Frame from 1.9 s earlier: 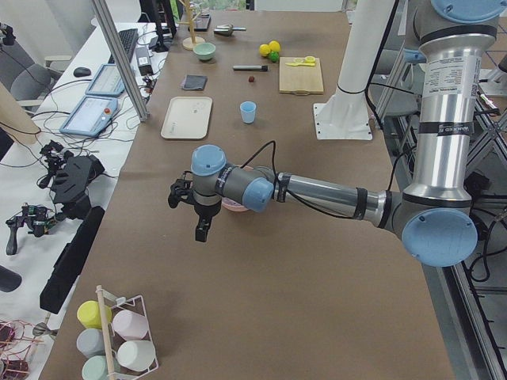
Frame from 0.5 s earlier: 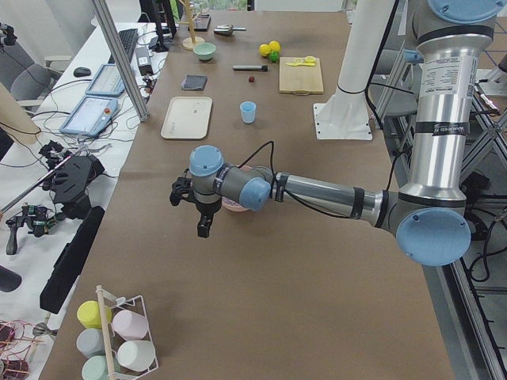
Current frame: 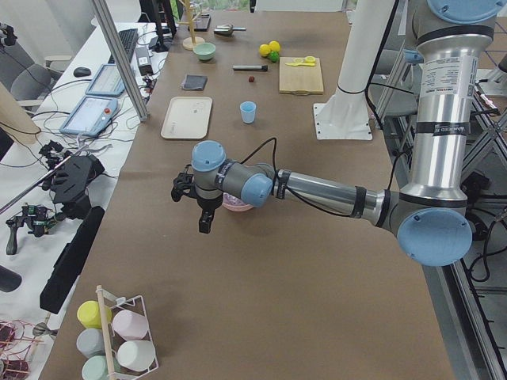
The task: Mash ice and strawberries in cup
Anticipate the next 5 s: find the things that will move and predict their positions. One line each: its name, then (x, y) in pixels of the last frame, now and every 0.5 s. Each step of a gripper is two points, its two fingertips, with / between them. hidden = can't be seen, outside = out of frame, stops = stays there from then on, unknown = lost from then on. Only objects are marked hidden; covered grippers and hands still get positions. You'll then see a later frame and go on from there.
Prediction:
robot's left gripper: (207, 230)/(214, 208) (210, 225)/(216, 202) (219, 230)/(225, 207) (219, 207)/(219, 185) (224, 190)/(219, 171) (230, 190)/(225, 174) (233, 199)/(229, 184) (234, 199)/(230, 186) (235, 199)/(232, 188) (234, 195)/(232, 190) (233, 177)/(232, 172)

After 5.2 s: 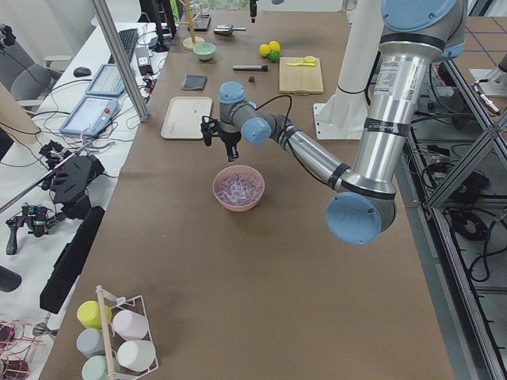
robot's left gripper: (231, 164)/(230, 159) (240, 133)/(239, 128) (247, 111)/(246, 108) (249, 106)/(249, 102) (251, 105)/(250, 101) (248, 109)/(246, 95) (236, 125)/(238, 111) (231, 151)/(238, 138) (227, 174)/(239, 162) (227, 182)/(239, 170) (230, 185)/(239, 171)

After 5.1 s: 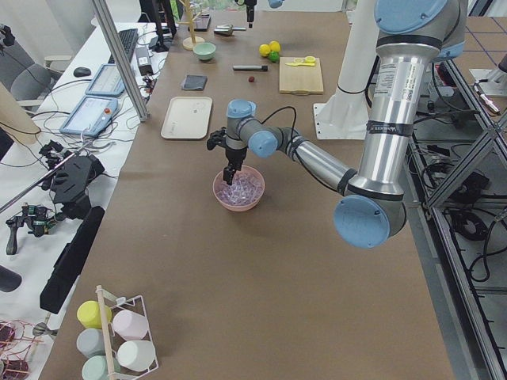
clear ice cube: (241, 196) (241, 196) (241, 196) (241, 196) (241, 196) (241, 196) (241, 196) (242, 196) (241, 192) (239, 181) (236, 161)
robot's left gripper: (231, 185)/(239, 171) (234, 188)/(240, 174) (235, 191)/(240, 177) (238, 193)/(243, 178) (240, 197)/(244, 181) (241, 197)/(244, 182) (241, 198)/(243, 183) (242, 197)/(243, 185) (243, 193)/(243, 185) (240, 186)/(240, 178) (236, 165)/(236, 157)

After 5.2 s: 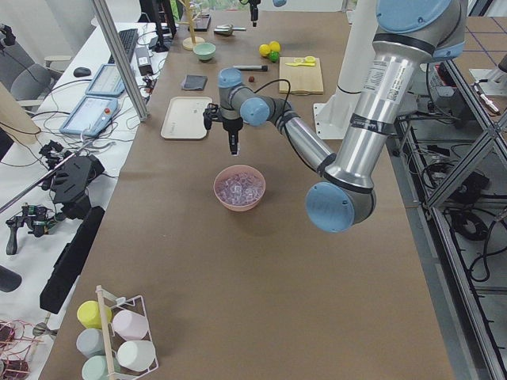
clear ice cube: (235, 154) (239, 138) (242, 122) (246, 106) hidden hidden hidden hidden hidden hidden hidden
robot's left gripper: (234, 153)/(235, 146) (239, 122)/(239, 115) (243, 108)/(242, 101) (245, 107)/(245, 100) (246, 106)/(246, 98) (244, 106)/(242, 92) (236, 121)/(237, 106) (229, 138)/(232, 123) (220, 150)/(226, 136) (214, 157)/(221, 142) (214, 156)/(220, 142)
robot's right gripper: (254, 26)/(252, 21) (251, 27)/(248, 22) (246, 31)/(244, 26) (246, 34)/(244, 29) (246, 35)/(244, 30) (244, 39)/(242, 34) (242, 58)/(242, 52) (250, 74)/(249, 68) (254, 79)/(252, 72) (254, 81)/(251, 74) (252, 81)/(250, 76)

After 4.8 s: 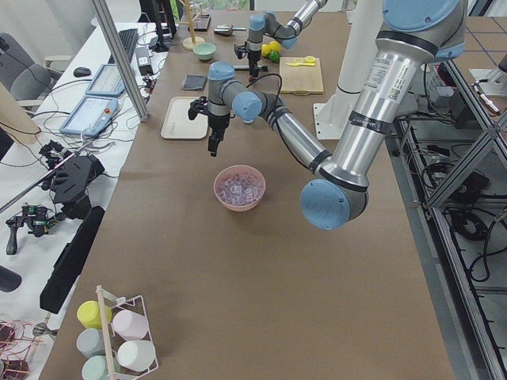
small red strawberry: (251, 79) (250, 78) (250, 80) (250, 87) (250, 94) (249, 100) hidden hidden hidden hidden hidden
robot's left gripper: (214, 156)/(220, 142) (214, 157)/(220, 142) (208, 168)/(216, 153) (208, 196)/(220, 179) (211, 203)/(222, 186) (211, 205)/(222, 187) (211, 205)/(222, 187) (209, 203)/(220, 186) (206, 204)/(215, 186) (205, 206)/(214, 187) (205, 202)/(214, 182)
robot's right gripper: (253, 81)/(250, 75) (250, 80)/(249, 77) (246, 80)/(245, 77) (245, 87)/(245, 85) (248, 95)/(248, 92) (250, 100)/(249, 97) (247, 103)/(247, 100) (244, 100)/(243, 90) (247, 80)/(247, 71) (246, 62)/(247, 53) (243, 64)/(245, 55)

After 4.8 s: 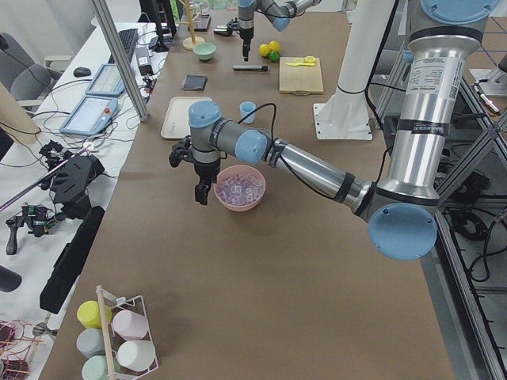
steel muddler with black tip: (250, 68) (250, 68) (250, 68) (250, 67) (248, 65) (245, 64) (242, 63) (238, 62) (234, 61) (232, 65) (232, 74)
robot's right gripper: (245, 61)/(247, 51) (241, 68)/(243, 59) (241, 69)/(243, 63) (242, 69)/(243, 66) (240, 65)/(241, 62) (236, 54)/(236, 53) (232, 53)/(232, 52) (230, 59)/(229, 57) (224, 54)/(223, 53) (219, 56)/(218, 55) (217, 66)/(216, 64)

